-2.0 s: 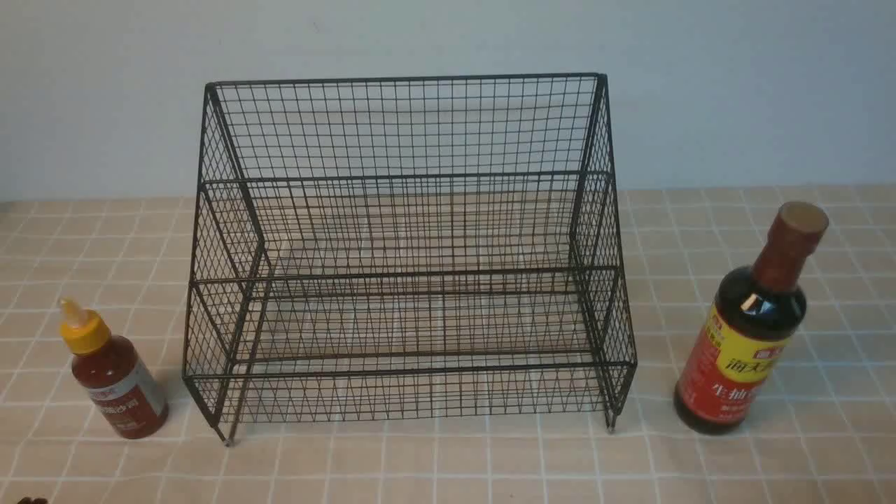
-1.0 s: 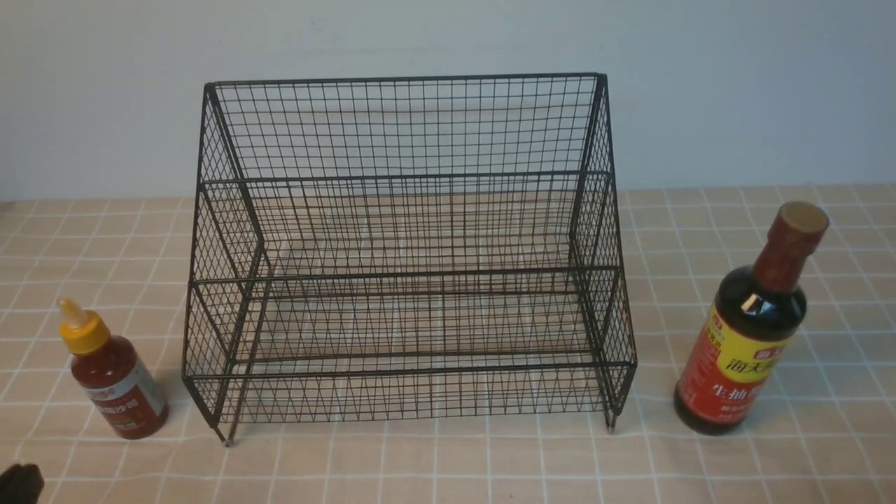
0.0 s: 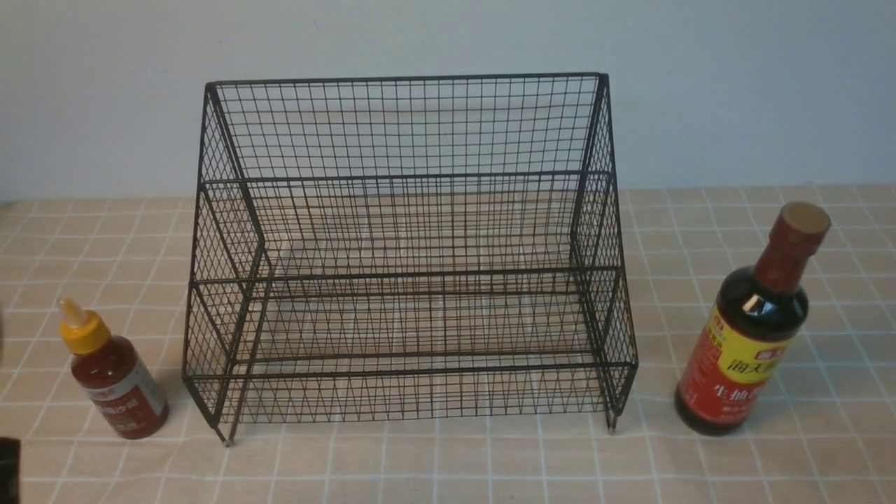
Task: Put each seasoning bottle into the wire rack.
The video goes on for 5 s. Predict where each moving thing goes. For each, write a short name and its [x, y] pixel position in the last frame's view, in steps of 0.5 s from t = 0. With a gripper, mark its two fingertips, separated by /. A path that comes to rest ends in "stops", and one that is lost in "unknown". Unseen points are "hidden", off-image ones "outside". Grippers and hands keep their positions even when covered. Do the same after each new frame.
small red sauce bottle with yellow cap: [115, 378] [115, 378] [115, 378] [115, 378] [108, 379] [95, 338] [145, 279] [239, 296] [259, 329] [268, 342] [269, 341]
robot's left gripper: outside [88, 441]/[88, 441] [24, 326]/[24, 326] [12, 275]/[68, 273] [59, 342]/[135, 339] [6, 311]/[51, 312] [111, 244]/[157, 245] [213, 263]/[252, 266] [243, 309]/[279, 312] [230, 255]/[284, 260] [47, 246]/[47, 246]
robot's right gripper: outside [895, 466]/[895, 466] [877, 475]/[877, 475] [877, 480]/[877, 480] [876, 490]/[877, 490] [877, 501]/[877, 501] [876, 503]/[876, 502] outside outside outside [808, 198]/[880, 181]

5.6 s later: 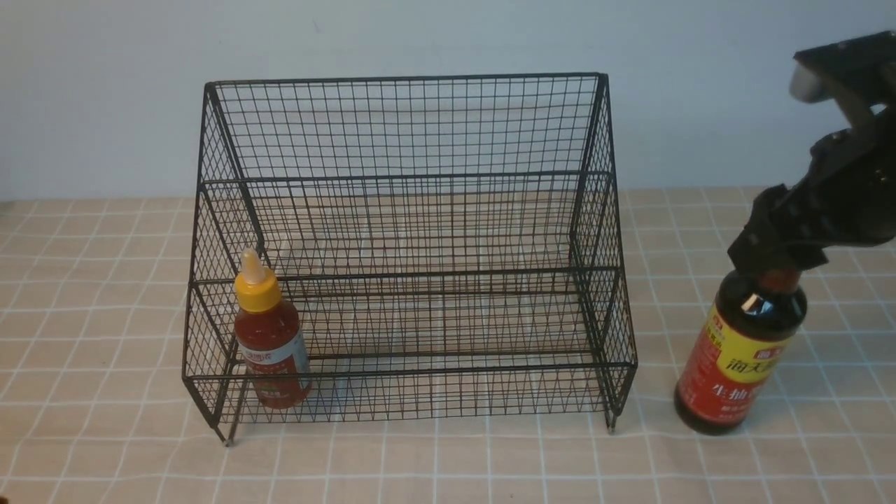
tall dark soy sauce bottle: [746, 330] [740, 259] [733, 188] [694, 141] [604, 128] [580, 164] [576, 220] [566, 232] [553, 235] stops
robot's right gripper: [743, 266]/[787, 252] [778, 249]/[812, 238] outside outside outside [568, 59]/[598, 51] [569, 125]/[598, 117] [559, 142]/[595, 131] [627, 10]/outside outside outside

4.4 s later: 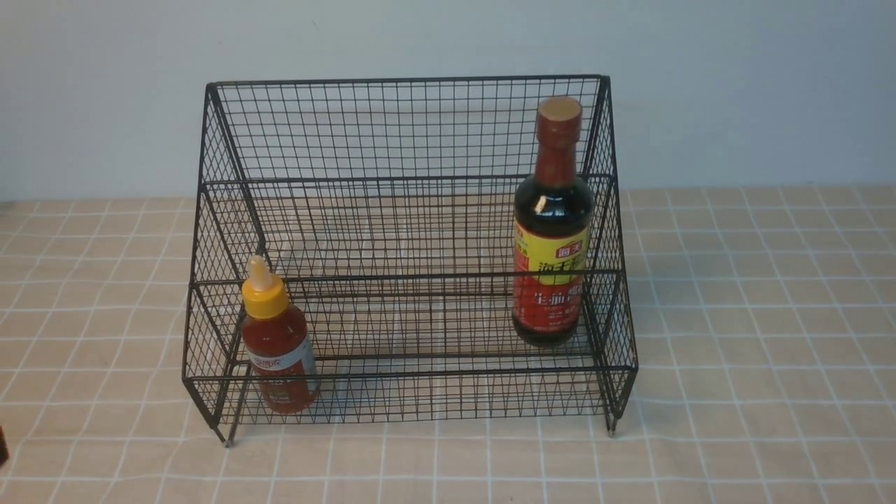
robot's left gripper: outside outside outside outside [0, 465]/[0, 465] outside stops

